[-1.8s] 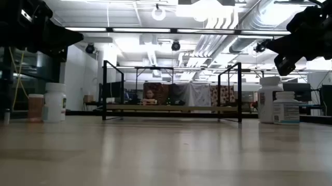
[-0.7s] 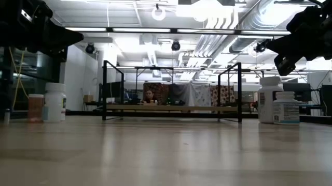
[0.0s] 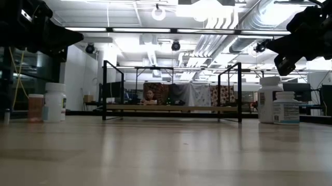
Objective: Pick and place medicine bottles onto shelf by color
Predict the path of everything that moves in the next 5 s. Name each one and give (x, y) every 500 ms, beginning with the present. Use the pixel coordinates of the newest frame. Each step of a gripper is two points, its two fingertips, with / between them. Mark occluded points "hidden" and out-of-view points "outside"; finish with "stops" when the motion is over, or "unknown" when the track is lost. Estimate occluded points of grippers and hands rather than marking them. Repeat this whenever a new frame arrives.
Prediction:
white bottle with green and yellow label: (56, 102) (56, 102) (56, 102) (56, 102) (56, 102) (56, 102) (56, 102) (56, 102) (57, 102) (59, 102) (63, 67)
robot's left gripper: (83, 37)/(83, 37) (83, 37)/(83, 37) (83, 37)/(83, 37) (81, 14)/(81, 14) (90, 5)/outside (74, 25)/(78, 5) (52, 67)/(71, 61) (48, 80)/(70, 82) (48, 92)/(72, 93) (54, 92)/(68, 93) (57, 62)/(66, 60)

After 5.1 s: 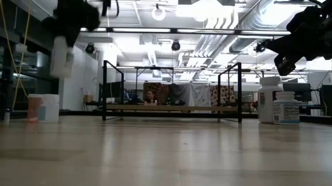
white bottle with green and yellow label: (64, 58) (130, 9) (143, 52) (146, 76) (143, 88) (142, 91) stops
robot's left gripper: (62, 49)/(69, 45) (126, 7)/outside (150, 52)/(150, 50) (148, 68)/(147, 67) (144, 82)/(144, 81) (143, 84)/(143, 83) (142, 84)/(143, 83) (142, 81)/(144, 80) (153, 49)/(161, 41) outside outside

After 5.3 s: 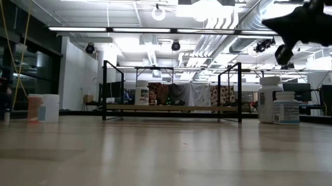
large white bottle with dark red label: (271, 100) (271, 100) (271, 100) (271, 100) (271, 100) (271, 100) (275, 95) (282, 86) (234, 52) (211, 66) (210, 87)
robot's right gripper: (261, 20)/(261, 20) outside (245, 10)/(245, 10) (264, 50)/(268, 52) (261, 65)/(272, 72) (269, 77)/(275, 80) (266, 84)/(272, 86) (278, 69)/(281, 69) (231, 28)/(237, 29) (208, 64)/(211, 64) (207, 76)/(210, 76)

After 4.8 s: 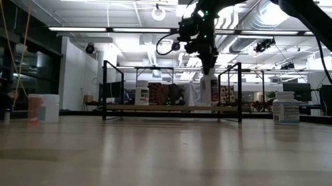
squat white bottle with blue-edged label: (286, 108) (286, 108) (286, 108) (286, 108) (286, 108) (286, 108) (286, 108) (286, 108) (278, 90) (229, 34) (192, 74)
robot's right gripper: (207, 75)/(209, 75) (208, 75)/(212, 77) (208, 66)/(213, 68) (223, 25)/(228, 35) (275, 20)/(275, 34) (295, 73)/(284, 78) (288, 90)/(274, 90) (292, 102)/(278, 102) (291, 88)/(284, 90) (220, 20)/(218, 25) (193, 74)/(192, 73)

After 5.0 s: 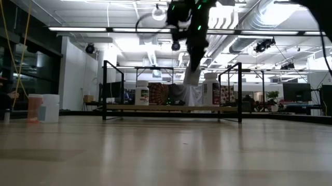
squat white bottle with blue-edged label: (192, 74) (193, 95) stops
robot's left gripper: outside outside outside outside outside outside outside (68, 45)/(61, 30) (62, 79)/(44, 72) (63, 94)/(41, 90) (59, 103)/(39, 100)
robot's right gripper: (193, 74)/(192, 73) (192, 92)/(191, 90) (193, 92)/(192, 90) (192, 90)/(191, 88) (185, 59)/(187, 64) (189, 19)/(187, 30) outside/(204, 9) outside/(204, 7) outside/(206, 12) outside/(208, 14) (206, 1)/(208, 15)

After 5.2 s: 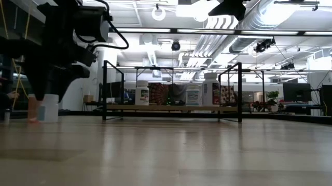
white bottle with green and yellow label: (142, 93) (142, 93) (142, 93) (142, 93) (142, 93) (148, 93) (153, 93) stops
small white bottle with pale blue label: (49, 108) (55, 97) (105, 40) (131, 66) (127, 90) (136, 91) (135, 92) (133, 93) (131, 96) stops
robot's left gripper: (57, 102)/(41, 100) (56, 93)/(48, 91) (107, 36)/(102, 30) (132, 71)/(132, 69) (127, 84)/(129, 85) (139, 86)/(142, 86) (135, 87)/(136, 87) (134, 89)/(133, 89) (132, 92)/(131, 93) (133, 92)/(131, 93) (142, 75)/(141, 75)

